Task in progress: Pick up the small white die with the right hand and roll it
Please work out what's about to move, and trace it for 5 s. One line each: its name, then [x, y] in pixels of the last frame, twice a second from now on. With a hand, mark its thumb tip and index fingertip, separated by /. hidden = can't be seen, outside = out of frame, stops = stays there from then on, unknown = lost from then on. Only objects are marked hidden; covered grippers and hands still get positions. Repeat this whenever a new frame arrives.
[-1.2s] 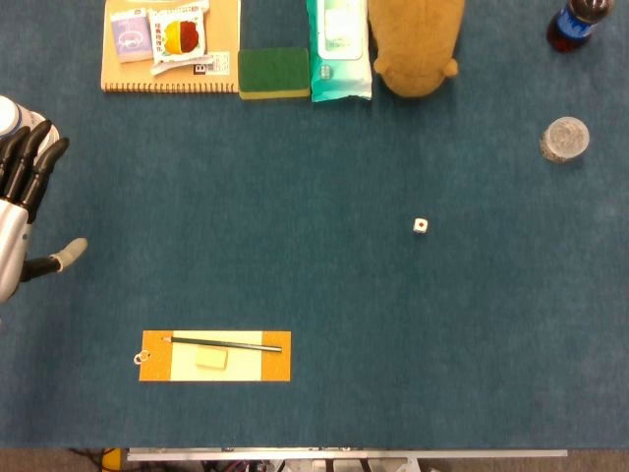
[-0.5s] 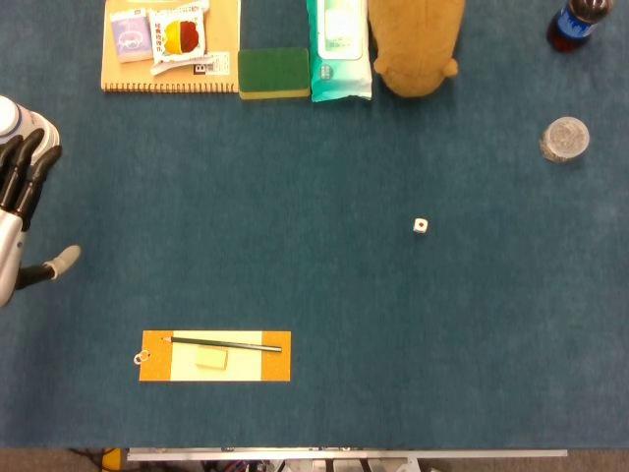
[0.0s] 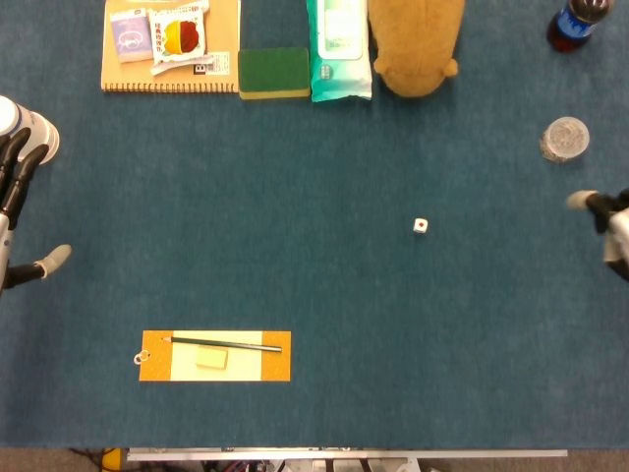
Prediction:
small white die: [421, 226] [421, 226] [421, 226] [421, 226] [421, 226] [421, 226] [421, 226] [421, 226] [422, 219] [422, 211] [425, 206]
left robot hand: [68, 249]/[45, 147] [70, 244]/[51, 143] [70, 242]/[55, 141] [71, 243]/[58, 141] [73, 245]/[59, 143] [70, 246]/[56, 145] [68, 248]/[52, 147] [68, 248]/[51, 147] [69, 250]/[52, 148] stops
right robot hand: [609, 236]/[570, 201] [546, 236]/[501, 199] [507, 247]/[464, 215] [484, 256]/[445, 229] [471, 258]/[432, 233] [462, 256]/[424, 234] [452, 252]/[414, 232] [454, 249]/[417, 228] [455, 244]/[418, 223] [456, 231]/[420, 206] [462, 225]/[426, 200]

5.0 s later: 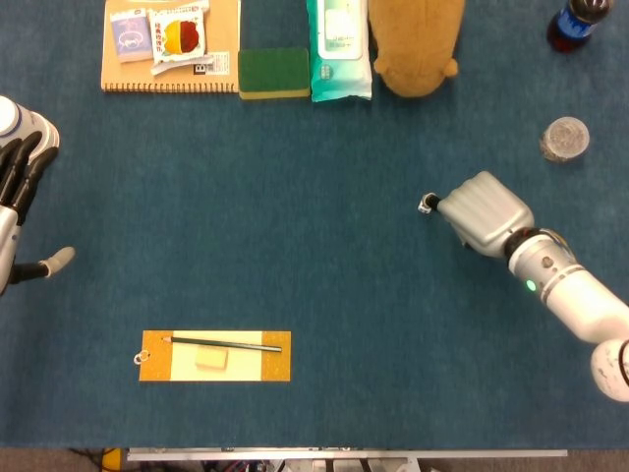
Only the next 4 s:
small white die: [425, 206] [426, 206] [426, 206] [426, 206] [416, 202] [405, 198] stops
left robot hand: [71, 251]/[56, 149] [73, 250]/[58, 148] [73, 250]/[57, 148] [73, 251]/[57, 149] [71, 253]/[54, 152] [70, 252]/[53, 152] [76, 247]/[62, 146] [82, 232]/[73, 131] [79, 219]/[69, 117]
right robot hand: [462, 225]/[426, 200] [476, 234]/[439, 209] [476, 230]/[441, 206] [471, 227]/[437, 204] [456, 221]/[425, 199] [446, 215]/[412, 190] [491, 208]/[451, 175] [556, 201]/[510, 156] outside

